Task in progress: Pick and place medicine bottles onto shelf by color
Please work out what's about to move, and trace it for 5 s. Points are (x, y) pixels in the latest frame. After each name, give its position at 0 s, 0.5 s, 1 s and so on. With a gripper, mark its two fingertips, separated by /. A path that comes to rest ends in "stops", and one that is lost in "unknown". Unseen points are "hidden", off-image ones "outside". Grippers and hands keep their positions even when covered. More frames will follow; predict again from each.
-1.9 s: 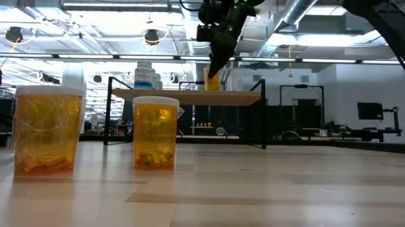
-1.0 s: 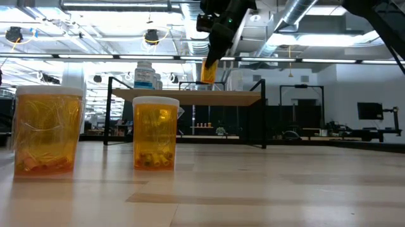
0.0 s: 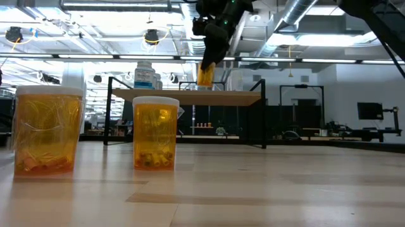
amber pill bottle with white cap: (206, 74) (205, 79) (204, 79) stops
robot's left gripper: outside outside outside outside outside outside (222, 62)/(221, 61) (213, 74)/(214, 71) (205, 83)/(206, 82) (201, 83)/(203, 82) (216, 83)/(218, 83)
robot's right gripper: (201, 68)/(203, 71) (199, 67)/(202, 70) (193, 51)/(195, 53) (213, 49)/(212, 55) (236, 36)/(234, 42) outside outside (357, 7)/(356, 8) (354, 17)/(353, 18) stops

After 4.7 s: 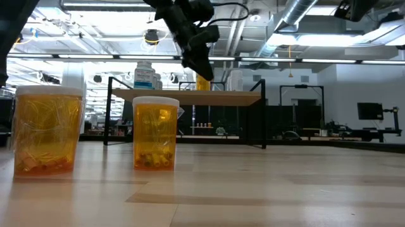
amber pill bottle with white cap: (203, 80) (202, 83) (196, 86) stops
robot's left gripper: (210, 80)/(211, 79) (211, 82)/(214, 83) (200, 87)/(202, 88) (206, 81)/(209, 81) (175, 47)/(172, 40) (141, 55)/(129, 35) (141, 38)/(110, 13) (120, 10)/outside (106, 51)/(55, 18) (90, 46)/(18, 4) (72, 87)/outside
robot's right gripper: (355, 17)/(353, 19) (353, 17)/(352, 19) (353, 17)/(352, 18) (354, 17)/(352, 18) (349, 15)/(348, 17) (342, 24)/(341, 25) (386, 14)/(384, 16) outside outside outside outside

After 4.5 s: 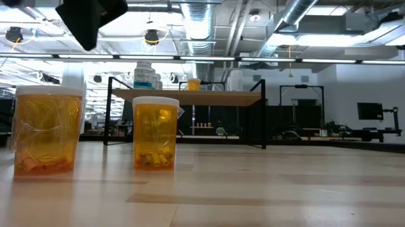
tape-wrapped amber pill bottle: (48, 130) (48, 130) (48, 130) (48, 130) (50, 130) (72, 105) (136, 55) (192, 48) (193, 66) (194, 74) (193, 77)
robot's left gripper: (90, 46)/(18, 4) (72, 87)/outside (87, 90)/(16, 72) (83, 106)/(10, 98) (87, 121)/(23, 124) (83, 112)/(54, 113) (156, 53)/(140, 47) (199, 49)/(198, 47) (197, 71)/(198, 69) (194, 75)/(196, 74) (195, 80)/(196, 79)

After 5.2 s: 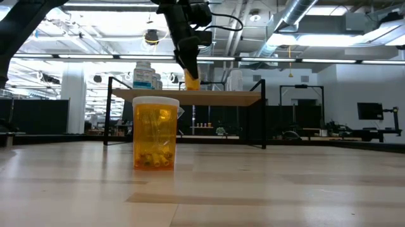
robot's left gripper: (194, 80)/(196, 79) (197, 78)/(199, 78) (205, 36)/(206, 26) (177, 0)/outside (135, 20)/outside (141, 1)/outside (155, 5)/outside (169, 5)/outside (169, 24)/(153, 8) (167, 36)/(152, 19) (175, 55)/(164, 39)
robot's right gripper: outside outside outside outside outside (293, 35)/(293, 35) (293, 60)/(293, 60) (313, 64)/(313, 64) (313, 65)/(313, 65) (309, 76)/(309, 76) (309, 76)/(309, 76)

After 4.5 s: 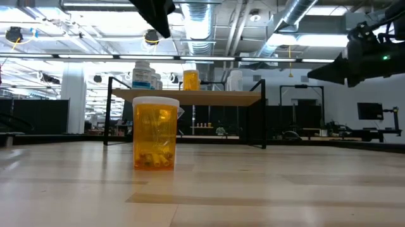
amber pill bottle with white cap: (155, 133) (155, 133) (155, 133) (155, 133) (155, 133) (155, 133) (155, 133) (179, 84) (197, 48) (190, 66) (190, 77)
robot's left gripper: (167, 36)/(152, 19) (175, 55)/(164, 39) (170, 75)/(151, 58) (170, 86)/(143, 72) (173, 105)/(148, 100) (174, 116)/(149, 116) (172, 129)/(151, 130) (185, 89)/(171, 85) (202, 48)/(198, 43) (193, 66)/(191, 62) (193, 75)/(191, 74)

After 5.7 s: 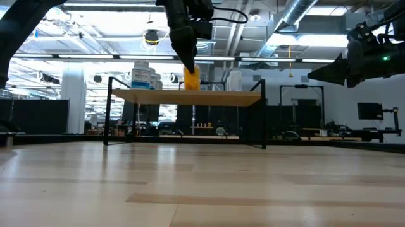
robot's left gripper: (193, 76)/(192, 73) (197, 70)/(196, 68) (206, 50)/(207, 45) (199, 32)/(200, 26) outside outside (127, 17)/(121, 1) (116, 50)/(106, 34) (113, 82)/(106, 73) (113, 87)/(106, 80) (113, 87)/(106, 81)

